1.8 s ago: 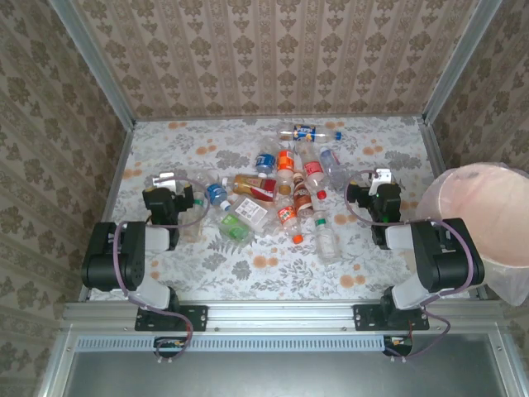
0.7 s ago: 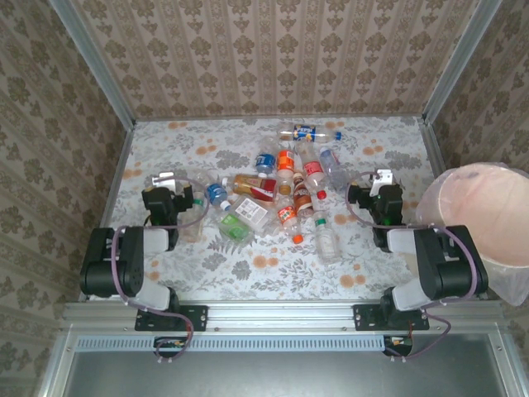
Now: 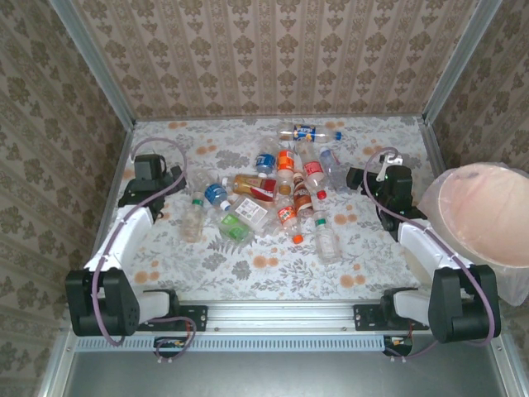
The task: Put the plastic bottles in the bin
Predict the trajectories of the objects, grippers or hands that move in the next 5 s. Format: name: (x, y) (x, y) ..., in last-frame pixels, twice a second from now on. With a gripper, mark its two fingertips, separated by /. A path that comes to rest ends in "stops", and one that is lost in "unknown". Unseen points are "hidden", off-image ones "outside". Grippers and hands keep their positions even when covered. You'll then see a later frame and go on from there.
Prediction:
clear bottle with cream label: (193, 218) (193, 218) (194, 218) (195, 219) (195, 219) (226, 185) (284, 157) (293, 159) (312, 156) (331, 152) (378, 148)
robot's left gripper: (145, 186)/(174, 175) (172, 209)/(200, 204) (181, 218)/(209, 216) (183, 232)/(205, 229) (185, 233)/(200, 230) (221, 201)/(236, 202) (282, 172)/(290, 178) (293, 174)/(299, 180) (295, 175)/(300, 181) (291, 168)/(299, 177) (270, 157)/(284, 165)
robot's right gripper: (354, 170)/(381, 176) (347, 166)/(373, 175) (344, 163)/(369, 172) (344, 163)/(369, 172) (343, 159)/(369, 168) (332, 151)/(353, 160) (306, 155)/(320, 155) (297, 136)/(308, 139) (289, 135)/(298, 137) (295, 134)/(304, 135) (382, 109)/(398, 110)

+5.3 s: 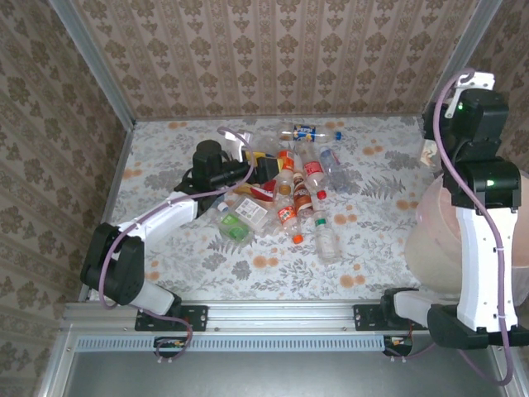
clear bottle with cream label: (431, 145) hidden hidden (447, 172) (448, 178) (449, 185) hidden hidden hidden hidden hidden
pale bin with plastic liner: (472, 229) (472, 229) (468, 221) (465, 213) (465, 213) (465, 213) (462, 210) stops
robot's left gripper: (265, 156)/(281, 162) (263, 156)/(280, 160) (264, 155)/(281, 158) (260, 157)/(279, 159) (256, 158)/(277, 160) (249, 159)/(272, 158) (210, 168)/(235, 159) (190, 185)/(214, 170) (186, 193)/(209, 176) (184, 203)/(206, 185) (182, 202)/(205, 184)
robot's right gripper: (442, 107)/(461, 110) (486, 154)/(504, 160) (473, 162)/(488, 170) (462, 146)/(475, 154) (465, 160)/(477, 169) (453, 173)/(469, 187) (447, 161)/(476, 184) (381, 144)/(417, 154) (325, 190)/(357, 191) (314, 237)/(343, 236) (314, 248)/(340, 247)

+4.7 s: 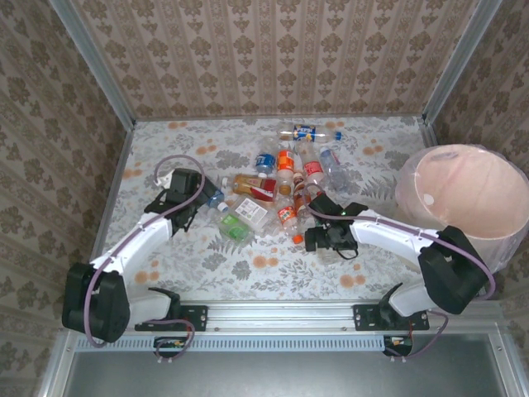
clear bottle with green neck band: (326, 238) (326, 238) (332, 233) (333, 206) (352, 144) (404, 104) (469, 135) (470, 168) (471, 195) hidden hidden
robot's left gripper: (182, 205)/(204, 186) (181, 201)/(205, 184) (184, 202)/(208, 185) (186, 202)/(209, 185) (187, 202)/(209, 183) (187, 200)/(208, 181) (187, 196)/(207, 176) (188, 194)/(208, 173) (187, 196)/(207, 175) (188, 199)/(207, 177) (193, 206)/(213, 185)
robot's right gripper: (313, 245)/(341, 244) (317, 250)/(340, 248) (327, 244)/(344, 244) (326, 218)/(343, 217) (328, 156)/(347, 153) (390, 117)/(412, 117) (451, 150)/(473, 157) (460, 187)/(481, 196) (461, 198)/(486, 210) (473, 188)/(504, 206) (438, 165)/(476, 183)

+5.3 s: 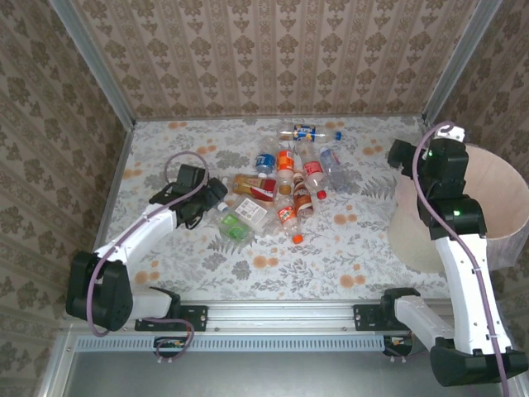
bottle with lime green label: (233, 227) (233, 227) (233, 227) (231, 230) (230, 232) (232, 213) (252, 172) (283, 160) (295, 155) (307, 154) (361, 150)
robot's left gripper: (198, 211)/(219, 192) (207, 231)/(229, 212) (207, 230)/(226, 212) (210, 234)/(226, 219) (214, 234)/(226, 222) (214, 206)/(228, 198) (241, 149)/(256, 146) (279, 144)/(292, 144) (293, 143)/(304, 145) (292, 143)/(306, 145) (263, 142)/(286, 146)
robot's right gripper: (403, 145)/(441, 157) (350, 146)/(381, 150) (338, 147)/(368, 146) (334, 149)/(365, 147) (325, 153)/(356, 149) (319, 166)/(347, 162) (301, 184)/(325, 177) (285, 180)/(307, 173) (285, 175)/(299, 171) (287, 175)/(299, 171) (315, 163)/(331, 160)

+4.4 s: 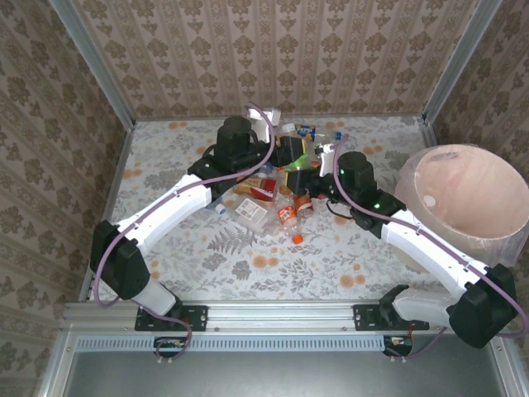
bottle with lime green label: (296, 155) (350, 151) (404, 147) (458, 144) (491, 175) hidden (455, 222) hidden hidden hidden (455, 222)
robot's left gripper: (293, 143)/(305, 144) (272, 143)/(295, 148) (230, 153)/(256, 149) (231, 154)/(256, 146) (233, 161)/(258, 150) (234, 166)/(258, 153) (232, 168)/(255, 153) (217, 179)/(239, 163) (181, 198)/(204, 178) (180, 207)/(202, 188) (183, 190)/(204, 172)
robot's right gripper: (286, 174)/(299, 171) (304, 169)/(319, 166) (373, 142)/(393, 142) (440, 163)/(462, 169) (474, 192)/(496, 202) (471, 197)/(500, 211) (460, 190)/(497, 209) (417, 158)/(455, 172) (335, 140)/(367, 140) (288, 153)/(318, 148) (284, 165)/(314, 161)

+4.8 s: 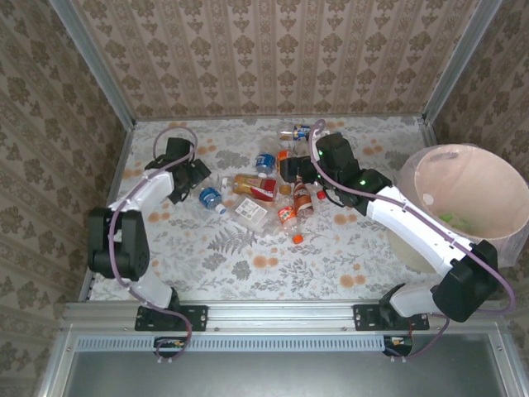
blue-label bottle with white cap: (206, 194) (208, 188) (211, 183) (218, 177) (244, 169) (270, 162) (286, 157) (286, 157) (291, 159) (333, 146) (401, 133)
robot's left gripper: (180, 194)/(201, 175) (188, 192)/(206, 176) (194, 187)/(205, 177) (207, 162)/(219, 154) (255, 135)/(266, 133) (282, 134)/(288, 136) (286, 133)/(291, 136) (287, 134)/(292, 137) (287, 135)/(293, 138) (251, 125)/(271, 129) (238, 135)/(263, 134)
robot's right gripper: (285, 164)/(315, 159) (284, 166)/(314, 162) (286, 169)/(316, 165) (286, 172)/(314, 170) (274, 167)/(297, 165) (268, 168)/(289, 165) (269, 164)/(283, 161) (271, 162)/(282, 160) (272, 163)/(284, 161) (310, 151)/(327, 149) (388, 131)/(411, 132)

